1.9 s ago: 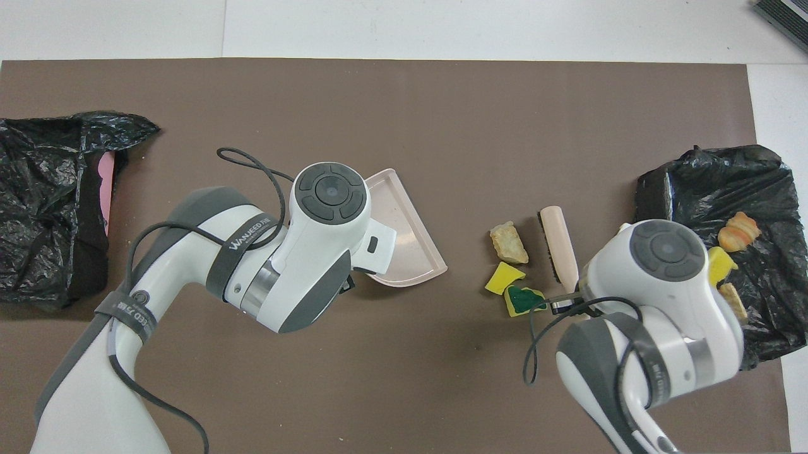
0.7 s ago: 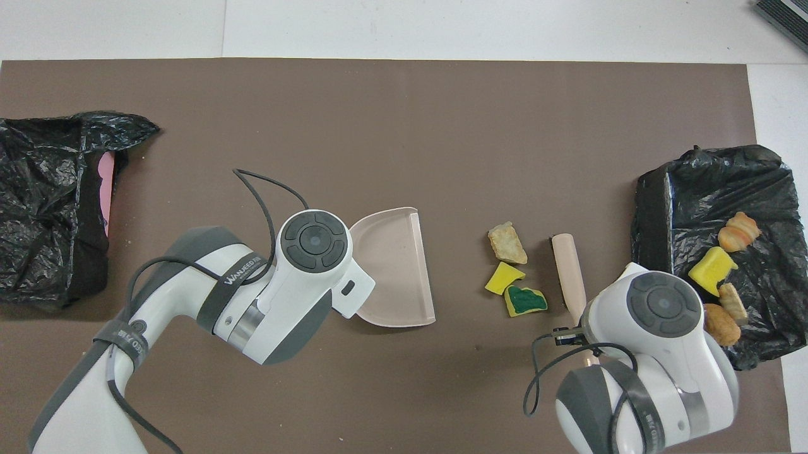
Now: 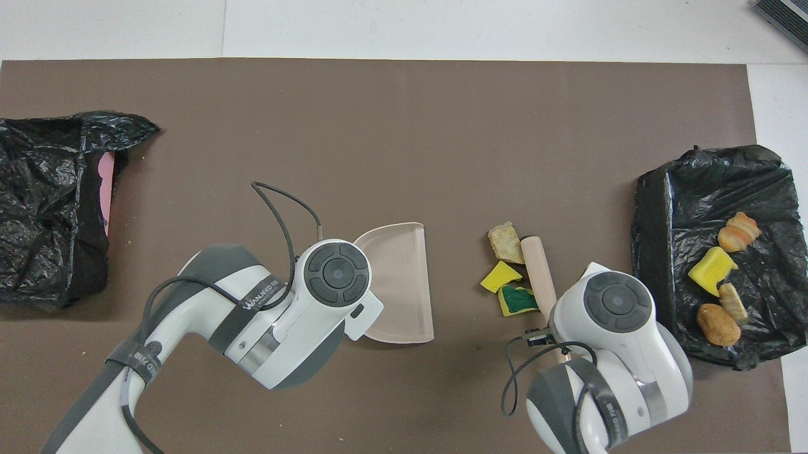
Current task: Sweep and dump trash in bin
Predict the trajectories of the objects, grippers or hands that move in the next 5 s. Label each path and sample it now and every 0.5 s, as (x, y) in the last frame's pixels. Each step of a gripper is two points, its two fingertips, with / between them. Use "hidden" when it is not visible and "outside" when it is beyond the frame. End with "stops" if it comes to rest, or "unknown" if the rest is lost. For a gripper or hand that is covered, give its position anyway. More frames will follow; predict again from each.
beige dustpan: (380, 285) (380, 285) (379, 283) (378, 280) (370, 273) (352, 259) (334, 245) (274, 224) (162, 211) (50, 197) hidden
beige hand brush: (547, 304) (460, 314) (468, 300) (480, 285) (483, 292) (472, 329) (461, 367) (443, 381) (431, 383) (425, 384) (423, 385)
tan bread piece: (506, 242) (444, 234) (438, 236) (435, 238) (417, 238) (378, 233) (340, 228) (280, 206) (167, 193) (50, 183) hidden
yellow sponge piece: (500, 276) (423, 279) (410, 277) (401, 275) (384, 270) (355, 262) (327, 253) (265, 234) (162, 227) hidden hidden
green and yellow sponge piece: (519, 299) (425, 304) (413, 302) (406, 301) (393, 295) (372, 283) (351, 271) (294, 254) (186, 242) (64, 229) hidden
robot's left gripper: (315, 296)/(314, 280) (315, 296)/(314, 280) (315, 297)/(314, 280) (315, 297)/(313, 281) (315, 298)/(312, 282) (310, 293)/(306, 278) (276, 271)/(272, 255) (198, 243)/(195, 226) (66, 242)/(61, 224) outside outside
robot's right gripper: (560, 334)/(547, 337) (474, 346)/(462, 349) (474, 345)/(462, 348) (541, 288)/(530, 294) (464, 327)/(453, 332) (486, 342)/(472, 344) (478, 411)/(463, 413) (454, 424)/(440, 425) (440, 423)/(426, 424) (434, 425)/(419, 426) (450, 401)/(400, 402)

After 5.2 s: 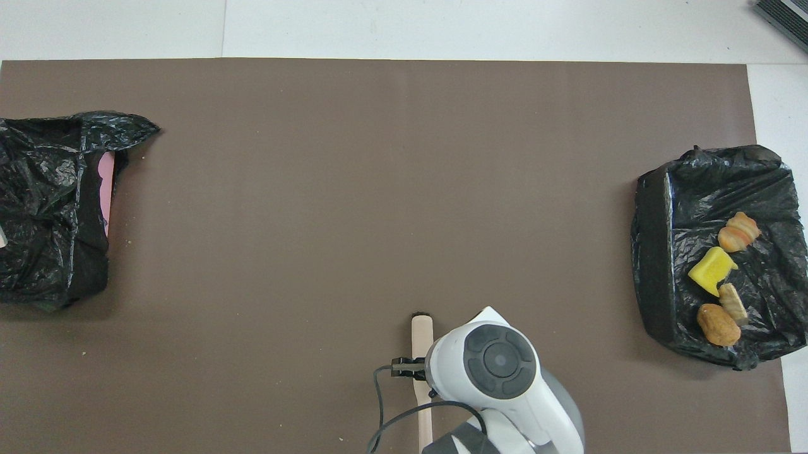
beige dustpan: hidden hidden hidden hidden hidden (61, 189) (189, 183) (292, 185) (348, 184) (381, 183) (414, 182)
tan bread piece: hidden hidden (18, 221) (37, 223) (37, 223) hidden hidden (37, 223) stops
robot's left gripper: outside outside outside outside outside outside (151, 241)/(135, 232) (288, 243)/(271, 240) (385, 238)/(369, 238) (422, 232)/(407, 231) (426, 233)/(410, 233)
robot's right gripper: (460, 373)/(410, 371) (553, 284)/(498, 277) (719, 221)/(651, 215) (767, 195)/(696, 192) (782, 204)/(711, 199) stops

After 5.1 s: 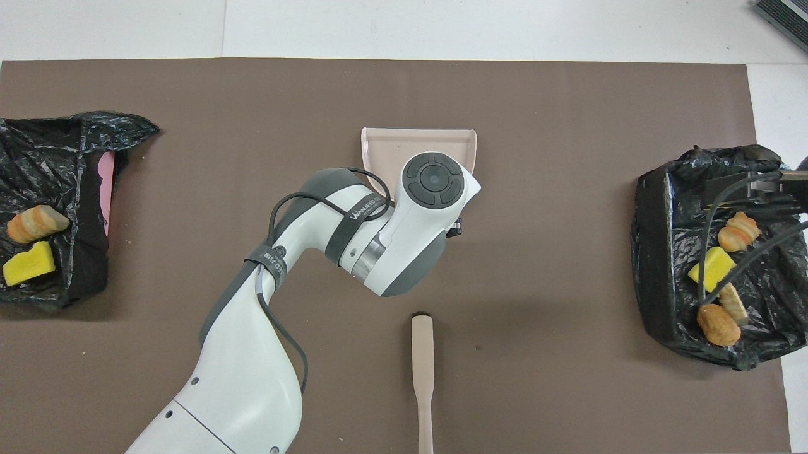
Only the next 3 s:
robot's left gripper: (429, 233)/(408, 232) (426, 223)/(377, 222) (294, 231)/(234, 222) (152, 234)/(77, 224) (82, 238)/outside (72, 230)/outside (67, 232)/outside

